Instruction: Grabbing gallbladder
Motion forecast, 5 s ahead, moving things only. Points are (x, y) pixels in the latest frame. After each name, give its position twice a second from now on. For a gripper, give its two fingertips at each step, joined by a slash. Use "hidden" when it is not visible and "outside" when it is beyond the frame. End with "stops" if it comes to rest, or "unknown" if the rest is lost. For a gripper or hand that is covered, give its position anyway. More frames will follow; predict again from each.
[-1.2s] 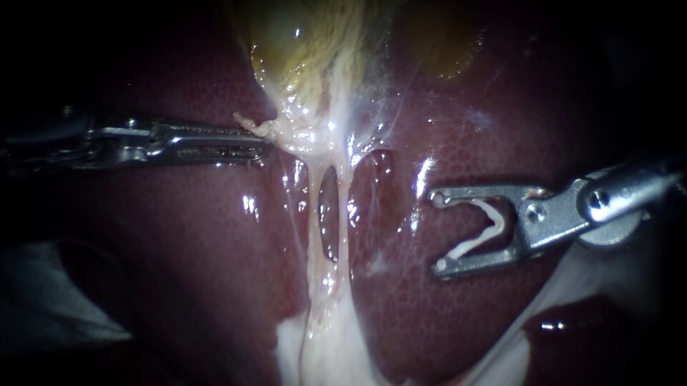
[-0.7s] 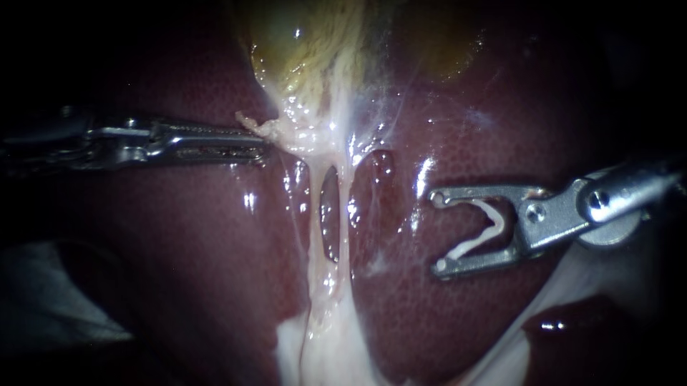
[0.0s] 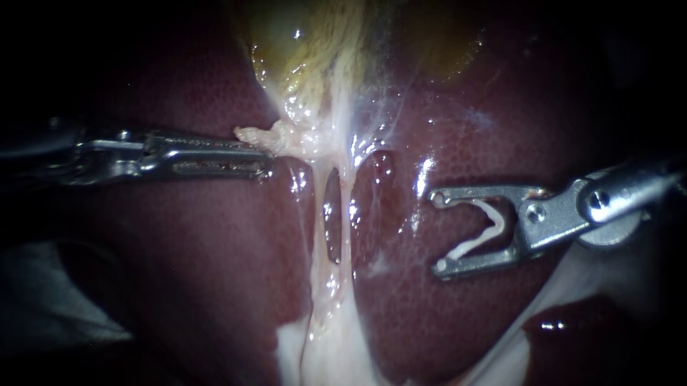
left gripper: (274, 157)/(269, 170) (268, 140)/(264, 155) (247, 118)/(244, 134) (237, 96)/(239, 125) (244, 80)/(250, 130) (260, 93)/(266, 160) (278, 116)/(283, 173) (290, 132)/(294, 161) (295, 138)/(295, 151) (281, 124)/(279, 138) (259, 102)/(257, 116)

